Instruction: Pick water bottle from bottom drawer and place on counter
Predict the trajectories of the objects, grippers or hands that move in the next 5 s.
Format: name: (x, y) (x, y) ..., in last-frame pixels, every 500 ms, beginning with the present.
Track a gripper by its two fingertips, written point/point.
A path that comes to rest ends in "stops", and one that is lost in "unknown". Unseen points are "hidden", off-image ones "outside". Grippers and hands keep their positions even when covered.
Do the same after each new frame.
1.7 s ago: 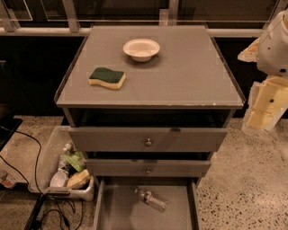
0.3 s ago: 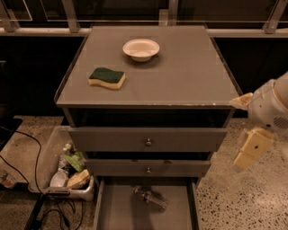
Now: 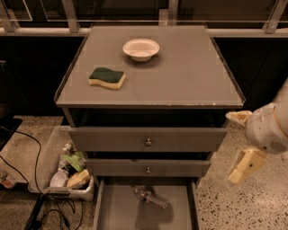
robot gripper: (226, 115)/(230, 182) (227, 113)/(230, 180) (222, 119)/(223, 182) (215, 129)/(213, 186) (210, 142)/(203, 193) (206, 148)/(197, 196) (203, 155)/(191, 199) (200, 160)/(187, 201) (196, 168)/(185, 210) (191, 175)/(183, 218) (188, 177)/(182, 221)

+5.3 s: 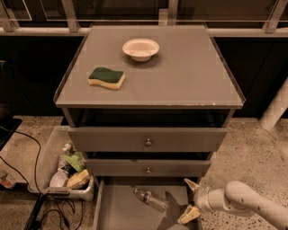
robot gripper: (184, 179)/(179, 222) (178, 184)/(173, 224) (173, 188)/(166, 227) (169, 191)/(161, 228) (166, 190)/(157, 225) (164, 188)/(153, 222) (162, 188)/(150, 220) (159, 191)/(150, 215) (155, 194)/(149, 210) (154, 195)/(150, 208) (154, 195)/(151, 206)

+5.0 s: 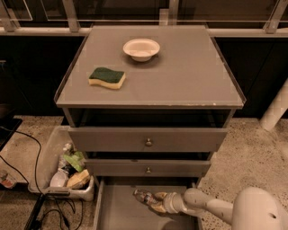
clear plastic water bottle: (151, 200) (156, 200) (163, 197) (170, 192) (176, 187) (183, 182) (190, 177) (197, 174) (207, 165) (218, 159) (229, 152)
robot gripper: (154, 195)/(151, 206) (161, 195)/(157, 207) (168, 192)/(164, 205) (174, 188)/(171, 201) (181, 183)/(178, 197) (188, 177)/(186, 192) (195, 171)/(193, 187) (203, 167)/(200, 185) (215, 158)/(208, 178) (226, 150)/(219, 174) (237, 141)/(231, 170)

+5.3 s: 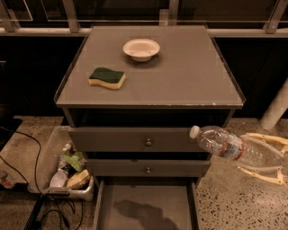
clear plastic water bottle: (237, 148) (228, 132) (220, 115) (205, 96) (189, 79) (177, 71) (176, 67) (182, 67) (184, 67) (182, 71) (184, 75)
robot gripper: (244, 136)/(238, 167) (236, 119)/(230, 149) (228, 102)/(222, 131) (214, 84)/(209, 108) (197, 69)/(193, 89) (185, 63)/(180, 80) (184, 61)/(178, 76) (190, 61)/(183, 76) (192, 61)/(185, 76) (193, 59)/(182, 83) (203, 48)/(181, 94)

